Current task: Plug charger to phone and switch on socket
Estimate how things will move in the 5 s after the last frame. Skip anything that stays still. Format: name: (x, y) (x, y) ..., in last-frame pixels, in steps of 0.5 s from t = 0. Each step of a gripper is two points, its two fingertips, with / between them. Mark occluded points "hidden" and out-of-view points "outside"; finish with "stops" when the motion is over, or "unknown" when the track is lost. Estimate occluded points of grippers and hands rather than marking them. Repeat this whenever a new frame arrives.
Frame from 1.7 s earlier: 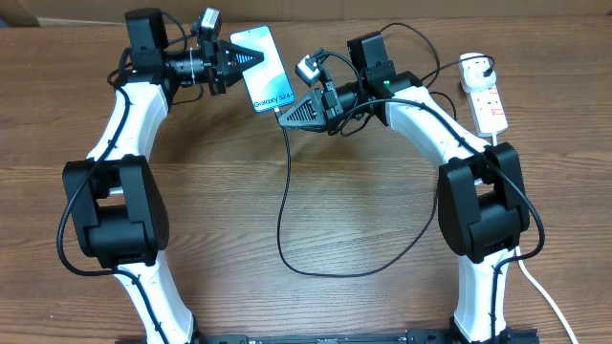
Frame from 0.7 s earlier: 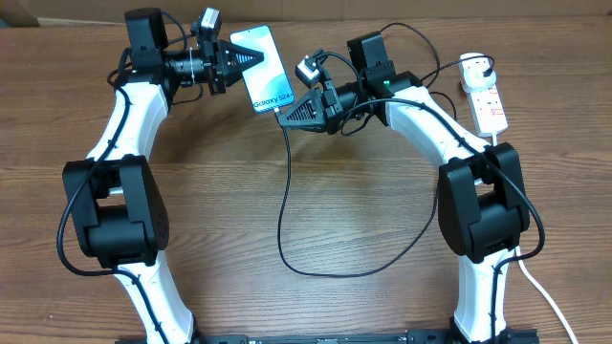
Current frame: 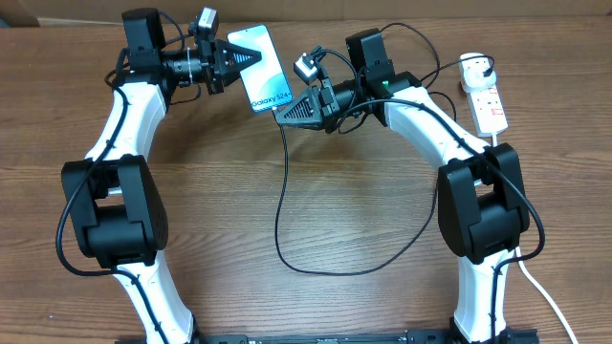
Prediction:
Galaxy smartphone: (260, 68) (261, 69) (262, 70) (257, 76) (251, 85) (262, 88) (281, 106) (296, 117) (303, 122) stops
black charger cable: (379, 158) (378, 158) (378, 158) (378, 158) (379, 160) (381, 163) (385, 167) stops
robot's left gripper: (260, 59)/(260, 59) (260, 60)/(260, 60) (259, 60)/(259, 60) (260, 58)/(260, 58) (242, 76)/(242, 76) (254, 80)/(255, 80) (278, 100)/(279, 100) (302, 108)/(302, 108) (301, 115)/(302, 115) (298, 116)/(301, 114) (293, 121)/(302, 114)
robot's right gripper: (280, 122)/(280, 122) (279, 120)/(279, 120) (276, 114)/(277, 117) (274, 108)/(281, 120) (294, 128)/(325, 144) (337, 127)/(375, 140) (360, 121)/(397, 139) stops

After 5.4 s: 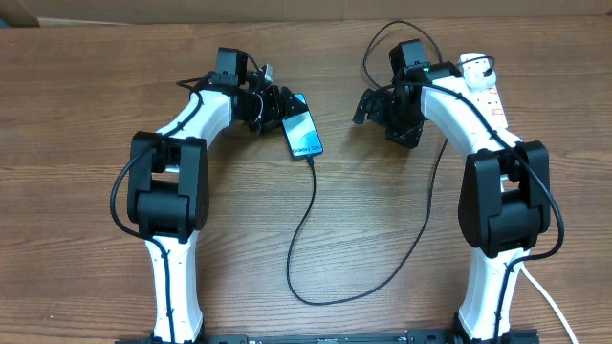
robot's left gripper: (287, 120)/(304, 109) (274, 119)/(294, 108) (246, 109)/(272, 99) (156, 65)/(203, 46) (153, 73)/(200, 55) stops
robot's right gripper: (357, 121)/(393, 139) (357, 121)/(393, 139) (357, 121)/(393, 139) (357, 120)/(395, 137) (437, 28)/(485, 51) (541, 42)/(576, 77) (508, 73)/(546, 98) (503, 81)/(540, 105) (503, 80)/(540, 103) (497, 89)/(534, 112) (497, 90)/(534, 112)

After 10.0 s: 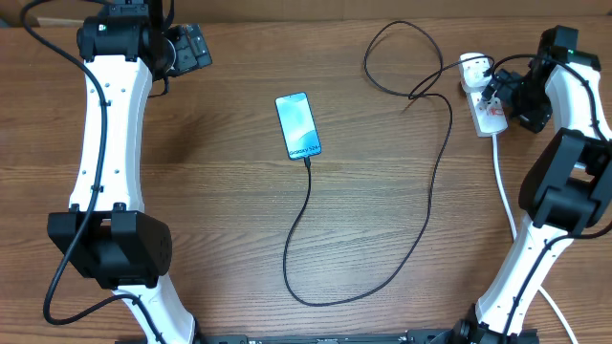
robot's right gripper: (486, 98)/(521, 122) (537, 58)/(583, 90) (517, 90)/(577, 117) (478, 150)/(535, 174) (480, 141)/(536, 163) (471, 152)/(524, 162) (451, 183)/(503, 179) (441, 190)/(495, 180) (441, 189)/(497, 179) (433, 197)/(485, 187) (433, 197)/(486, 187)

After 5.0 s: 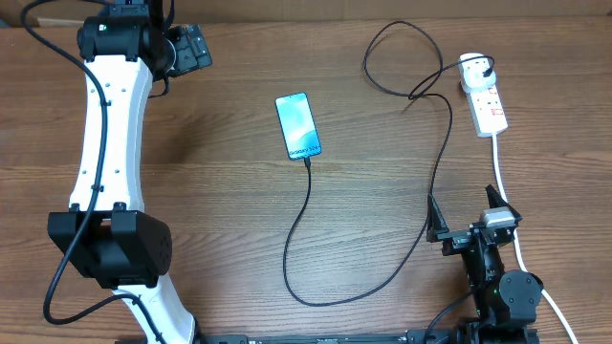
robot's left gripper: (153, 74)/(200, 56) (153, 74)/(200, 56) (153, 82)/(201, 64) (156, 91)/(204, 74) (152, 109)/(200, 90) (131, 139)/(184, 119) (126, 184)/(182, 168) (134, 178)/(192, 171) (139, 181)/(197, 176) (146, 183)/(204, 183) (152, 189)/(209, 192)

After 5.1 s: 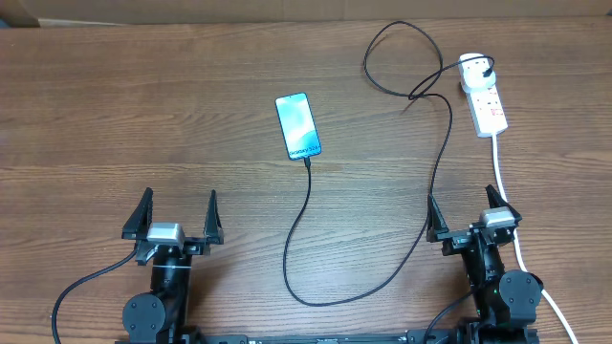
robot's left gripper: (153, 189)/(210, 192) (165, 200)/(217, 202) stops

